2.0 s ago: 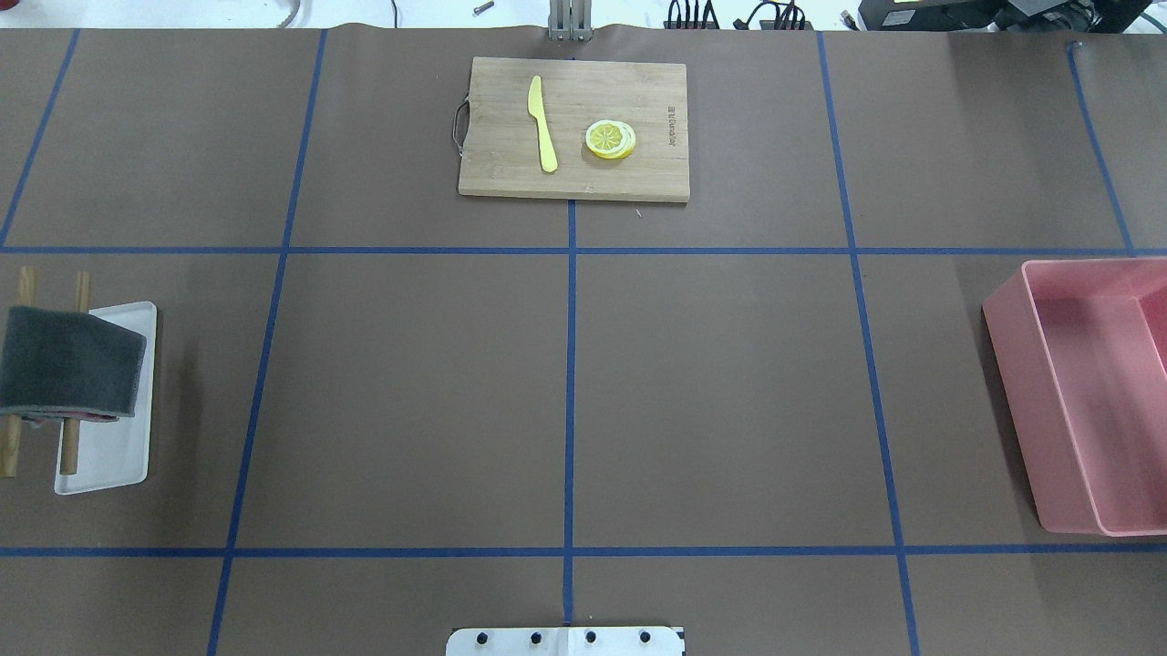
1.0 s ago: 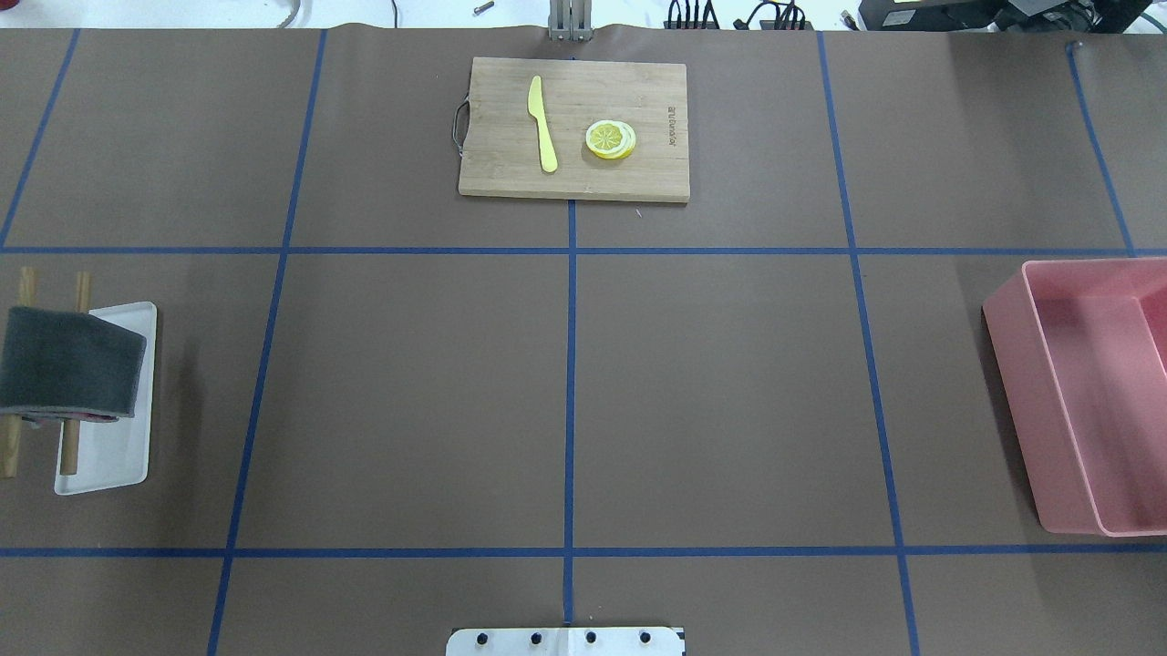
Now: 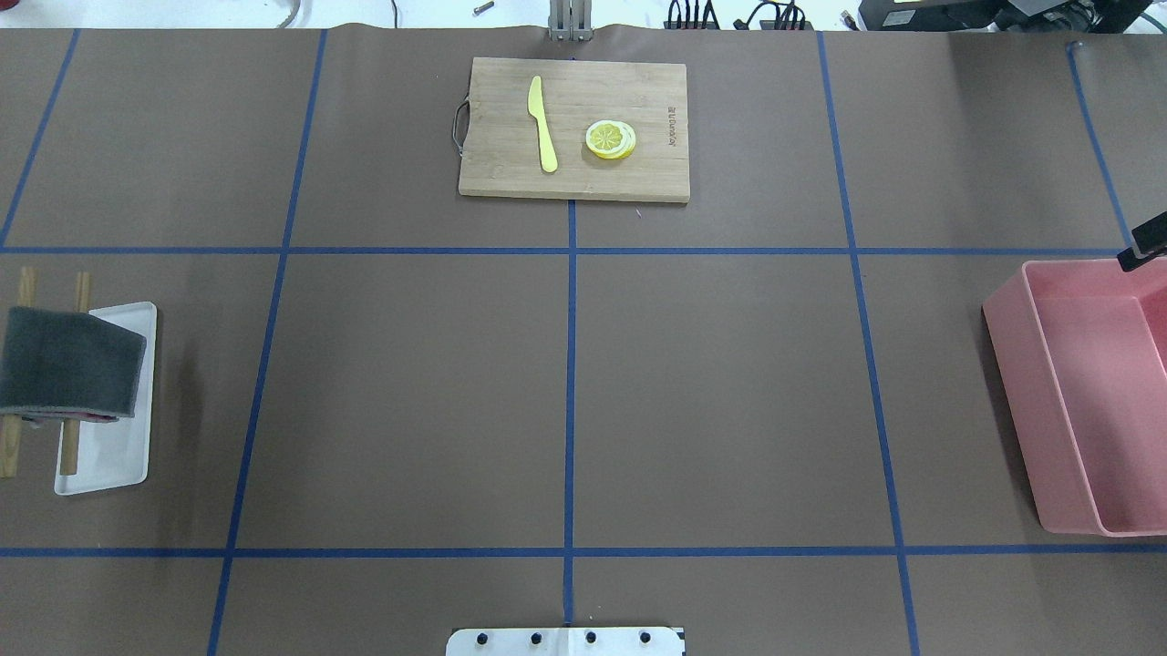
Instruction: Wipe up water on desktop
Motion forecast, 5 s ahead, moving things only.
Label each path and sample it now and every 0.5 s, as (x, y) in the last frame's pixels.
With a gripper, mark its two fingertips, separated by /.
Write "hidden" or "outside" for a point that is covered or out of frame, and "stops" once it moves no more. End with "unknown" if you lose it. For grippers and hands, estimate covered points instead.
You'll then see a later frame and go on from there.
dark grey cloth: (69, 364) (69, 364) (69, 364) (70, 366) (74, 363) (93, 334) (149, 260) (298, 179) (429, 171) (502, 192) (534, 218)
robot's left gripper: outside outside/(42, 297) outside/(52, 311) (13, 327)/(40, 320) (25, 325)/(28, 324) (32, 324)/(34, 324) (102, 214)/(104, 213) (271, 116)/(273, 114) (415, 116)/(417, 114) (487, 144)/(489, 142) (513, 174)/(515, 172)
robot's right gripper: (1125, 265)/outside (1103, 266)/outside (1100, 268)/(1165, 266) (1097, 270)/(1164, 268) (1095, 272)/(1161, 269) (1080, 255)/(1147, 252) (975, 194)/(1042, 192) (848, 189)/(914, 175) (726, 220)/(791, 187) (605, 269)/(668, 223) (542, 299)/(610, 247)

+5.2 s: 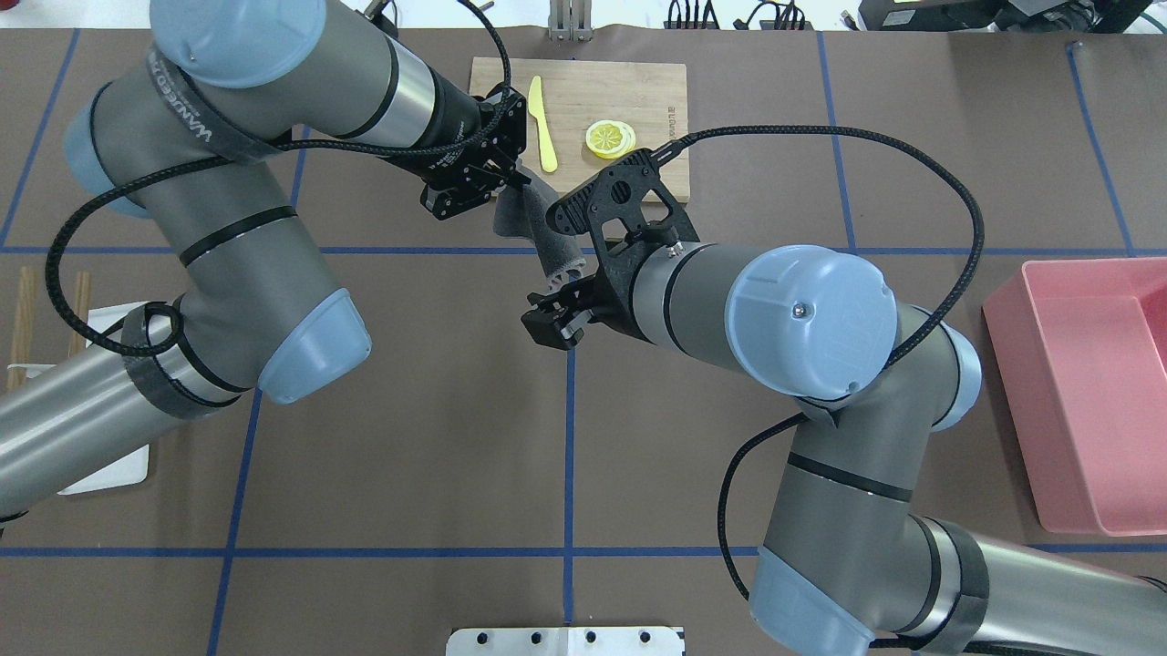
dark grey cloth: (542, 228) (548, 250) (544, 263) (539, 276) (549, 304) (631, 381) (739, 448) (711, 457) (672, 464) (612, 463) (714, 451)
robot's left gripper: (519, 181)/(520, 179) (530, 201)/(531, 199) (533, 217)/(535, 214) (520, 225)/(522, 223) (480, 224)/(499, 198) (321, 155)/(376, 88) (233, 129)/(298, 78) (167, 128)/(239, 93) (66, 111)/(145, 94) outside/(59, 103) outside/(2, 102)
robot's right gripper: (535, 302)/(604, 250) (529, 309)/(598, 258) (512, 312)/(575, 269) (535, 291)/(547, 284) (554, 318)/(558, 317) (611, 398)/(615, 398) (749, 446)/(752, 447) (896, 426)/(900, 426) (754, 431)/(758, 432) (585, 440)/(588, 441) (707, 429)/(710, 430)

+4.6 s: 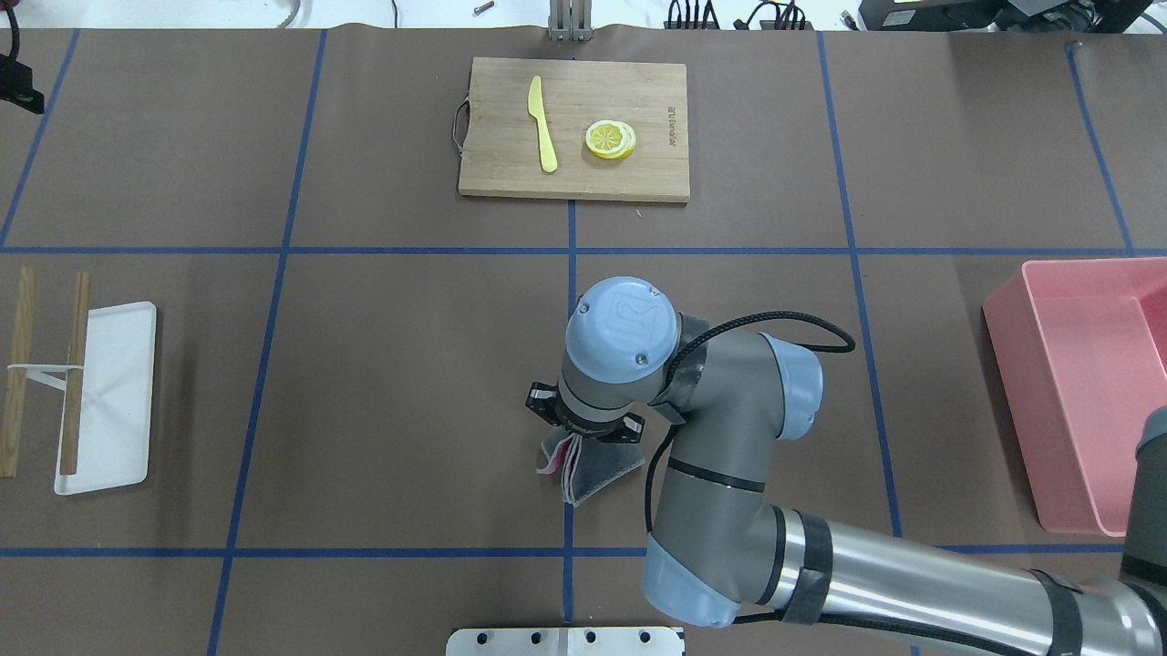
dark grey cloth: (591, 459) (747, 448) (839, 446) (718, 461) (611, 457) (762, 444) (883, 404) (1060, 373) (1155, 378) (1153, 391) (1141, 403)
robot's left gripper: outside/(40, 104) outside outside outside outside outside outside outside outside outside outside
robot's right gripper: (581, 434)/(585, 435) (747, 432)/(750, 432) (842, 435)/(845, 435) (697, 440)/(700, 441) (591, 436)/(595, 437) (751, 427)/(755, 428) (880, 398)/(884, 398) (1071, 367)/(1076, 366) outside outside outside

